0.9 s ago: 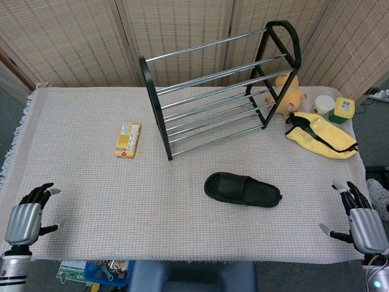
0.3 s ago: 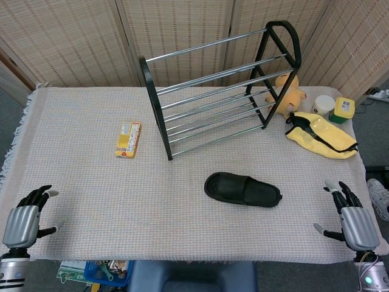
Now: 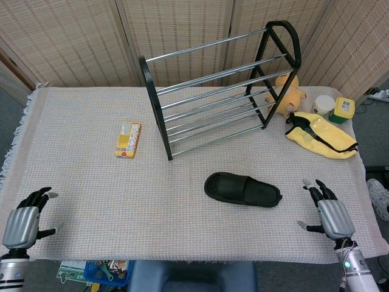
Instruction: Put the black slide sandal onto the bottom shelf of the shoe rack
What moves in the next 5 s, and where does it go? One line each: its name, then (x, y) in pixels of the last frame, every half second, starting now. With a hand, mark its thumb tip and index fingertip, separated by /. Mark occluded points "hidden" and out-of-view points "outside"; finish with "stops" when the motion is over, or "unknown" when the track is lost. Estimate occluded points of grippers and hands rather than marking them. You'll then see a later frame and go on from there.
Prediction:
black slide sandal: (242, 190) (242, 190) (242, 190) (240, 188) (239, 184) (238, 169) (234, 153) (222, 136) (213, 129) (205, 125) (205, 130)
left robot hand: (62, 224)/(58, 195) (61, 226)/(57, 196) (60, 225)/(56, 196) (59, 225)/(55, 197) (58, 225)/(54, 197) (59, 225)/(55, 197) (59, 226)/(56, 197) (55, 228)/(51, 199) (50, 231)/(46, 201) stops
right robot hand: (298, 221)/(303, 179) (272, 210)/(270, 171) (265, 209)/(261, 170) (259, 206)/(256, 173) (254, 201)/(251, 171) (253, 188)/(254, 158) (247, 173)/(251, 144) (234, 157)/(241, 131) (225, 150)/(233, 126) (216, 146)/(226, 122) (220, 148)/(230, 123)

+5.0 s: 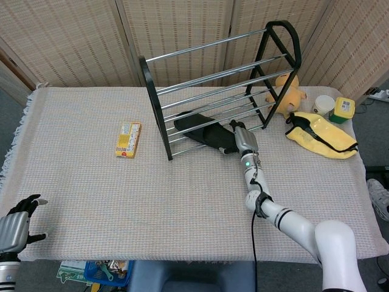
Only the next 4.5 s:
left robot hand: (52, 231)/(48, 202) (54, 230)/(51, 201) (53, 229)/(50, 201) (53, 231)/(49, 201) (52, 230)/(49, 200) (60, 226)/(57, 198) (54, 229)/(50, 201) (50, 232)/(47, 203) (52, 229)/(47, 200) (61, 226)/(57, 196)
right robot hand: (220, 148)/(230, 123) (230, 147)/(236, 128) (225, 154)/(227, 131) (224, 150)/(227, 127) (237, 151)/(239, 123) (264, 173)/(263, 142) (235, 181)/(229, 153) (225, 178)/(218, 150) (256, 176)/(250, 145) (305, 203)/(308, 160)

